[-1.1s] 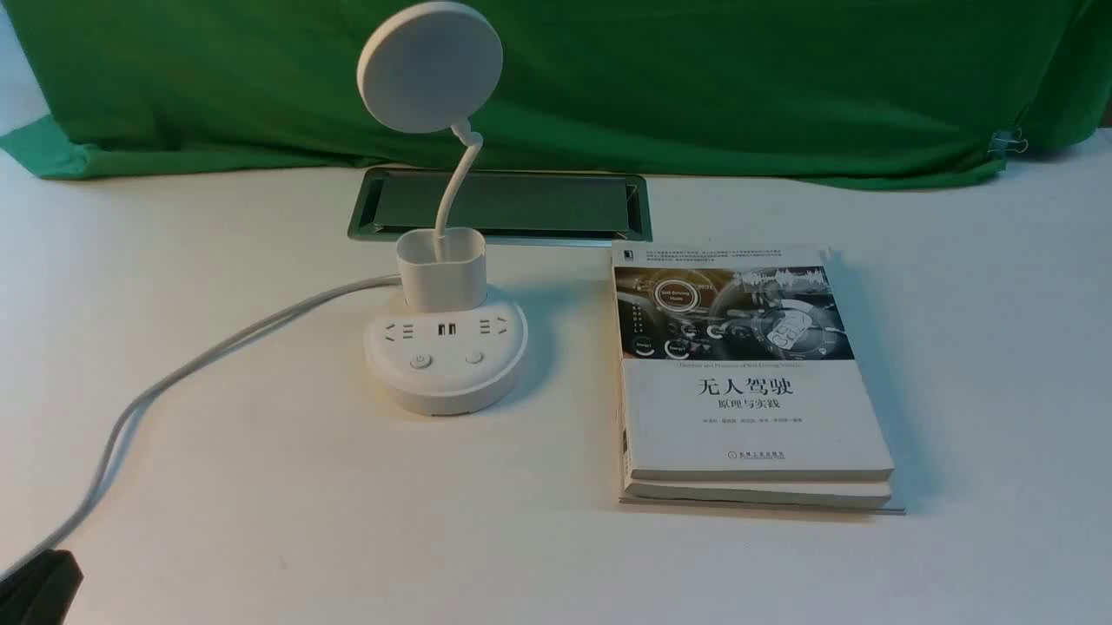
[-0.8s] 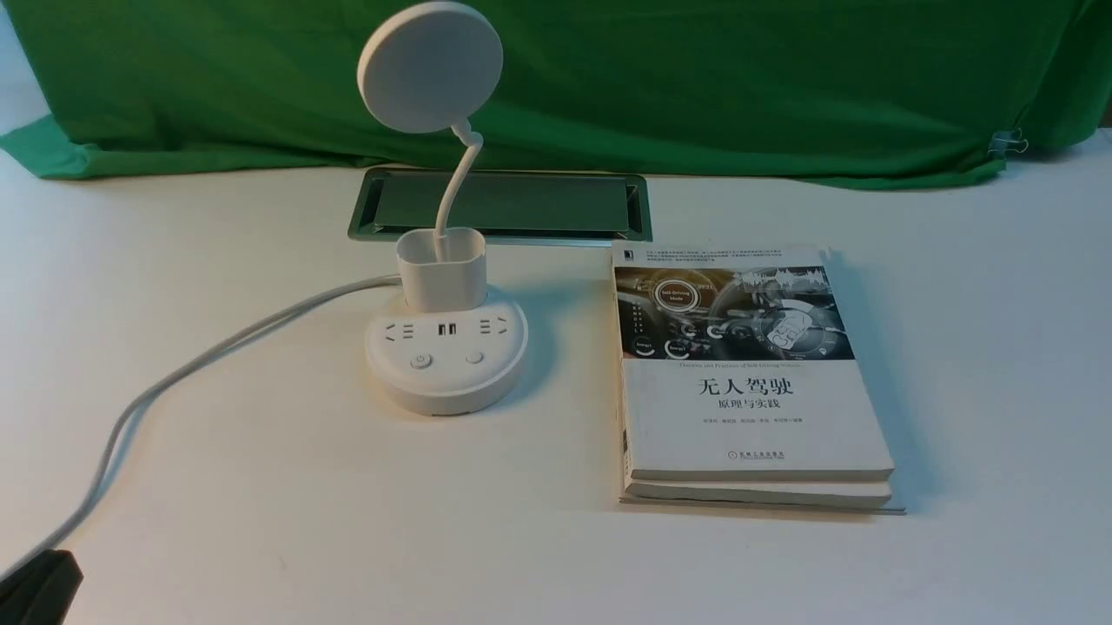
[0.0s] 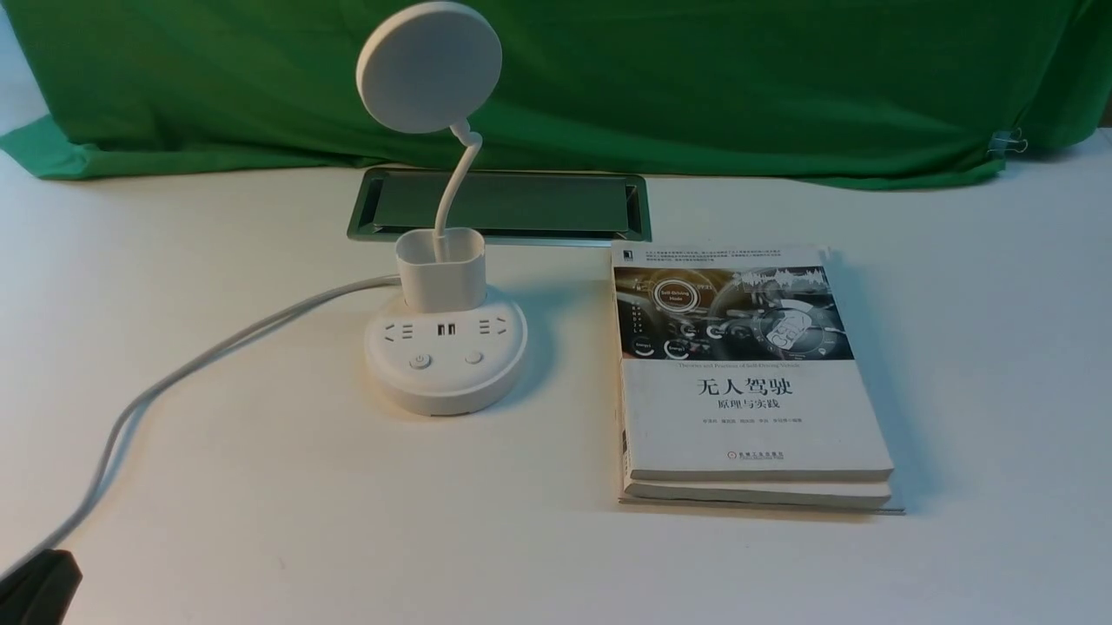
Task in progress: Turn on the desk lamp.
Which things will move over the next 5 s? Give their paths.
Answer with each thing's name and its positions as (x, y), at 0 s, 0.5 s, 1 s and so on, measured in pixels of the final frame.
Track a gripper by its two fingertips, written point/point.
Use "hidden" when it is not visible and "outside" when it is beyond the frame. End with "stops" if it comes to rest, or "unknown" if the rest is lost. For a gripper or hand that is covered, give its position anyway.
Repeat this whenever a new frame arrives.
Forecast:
robot's left gripper: (37, 562)/(37, 562) outside outside (22, 245)/(23, 245) (421, 404)/(421, 404) (478, 354)/(478, 354) (488, 343)/(488, 343) (487, 344)/(487, 344) (478, 331)/(478, 331) (477, 343)/(477, 343) (488, 345)/(488, 345)

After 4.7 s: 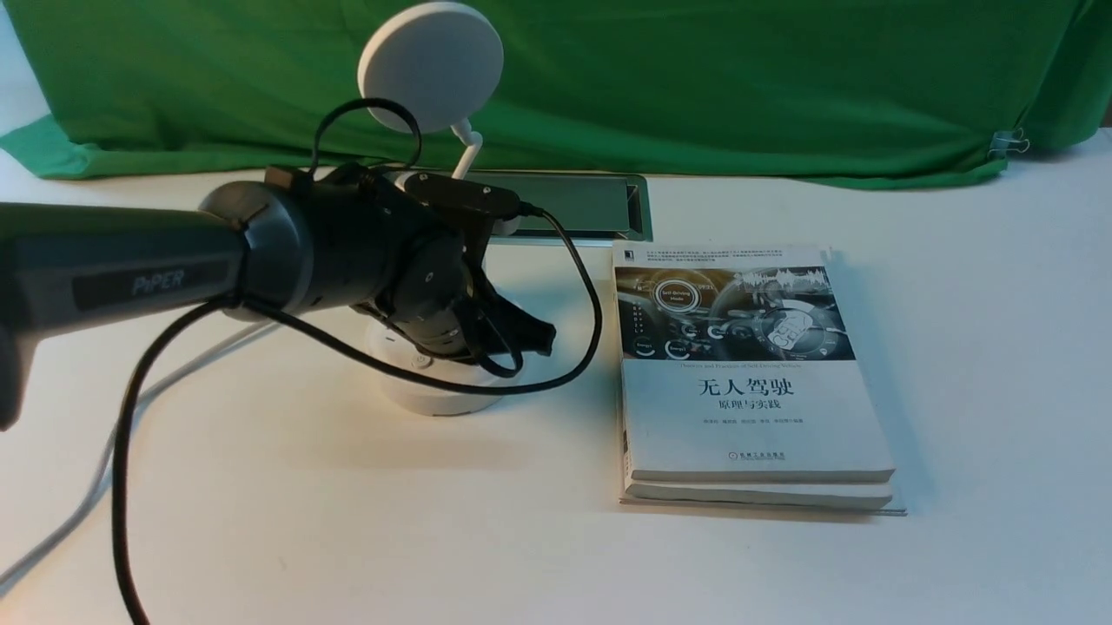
robot's left gripper: (483, 352)/(483, 352) (490, 304)/(490, 304) (465, 488)/(465, 488) (284, 304)/(284, 304) (202, 462)/(202, 462) outside (7, 559)/(7, 559) (9, 564)/(9, 564) (2, 551)/(2, 551) stops

